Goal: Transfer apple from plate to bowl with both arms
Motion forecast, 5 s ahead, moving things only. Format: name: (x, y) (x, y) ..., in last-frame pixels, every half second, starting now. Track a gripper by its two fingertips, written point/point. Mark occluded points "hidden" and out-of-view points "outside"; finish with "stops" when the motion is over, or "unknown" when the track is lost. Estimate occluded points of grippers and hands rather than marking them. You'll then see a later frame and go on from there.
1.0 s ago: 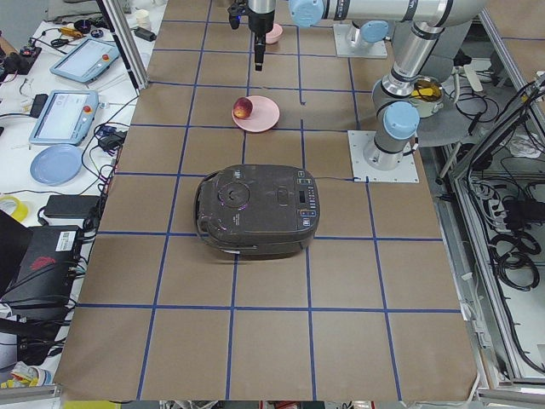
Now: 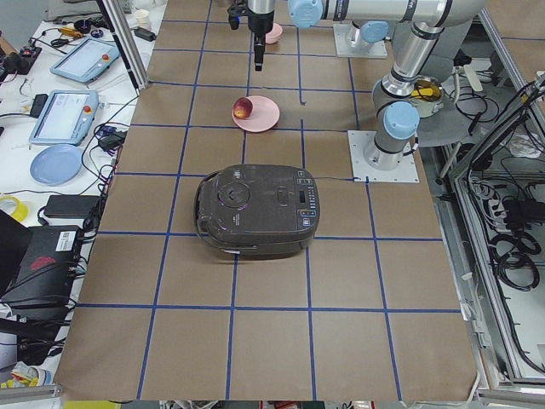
red apple: (243, 108) (243, 108) (243, 108) (243, 108) (243, 108) (243, 108) (243, 108) (243, 108) (243, 107) (242, 102) (241, 97)
left gripper: (259, 71)/(259, 65) (257, 71)/(257, 65) (256, 71)/(256, 65) (254, 71)/(254, 65) (248, 77)/(248, 70) (239, 87)/(240, 77) (238, 102)/(239, 91) (238, 113)/(239, 101) (239, 115)/(240, 104) (238, 109)/(239, 98) (237, 104)/(238, 93)
right gripper: outside outside outside outside outside outside outside outside (267, 28)/(267, 23) (267, 34)/(267, 30) (267, 40)/(267, 36)

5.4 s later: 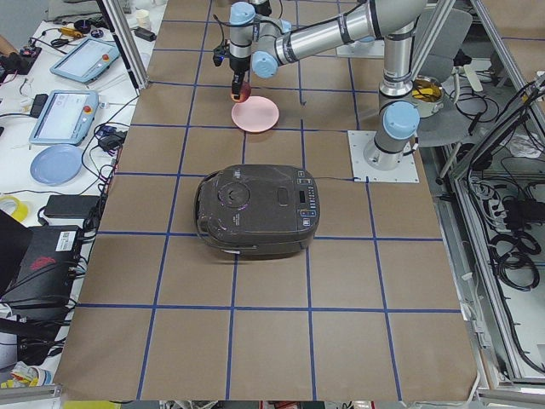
red apple: (241, 92) (242, 80) (250, 67) (260, 54) (267, 47) (269, 50) (269, 56) stops
left gripper: (236, 99)/(238, 89) (237, 87)/(238, 77) (247, 74)/(248, 65) (258, 61)/(259, 53) (267, 54)/(267, 46) (270, 57)/(270, 48) (270, 62)/(270, 53) (270, 59)/(270, 50) (269, 55)/(269, 46) (262, 49)/(263, 41) (251, 54)/(252, 46)

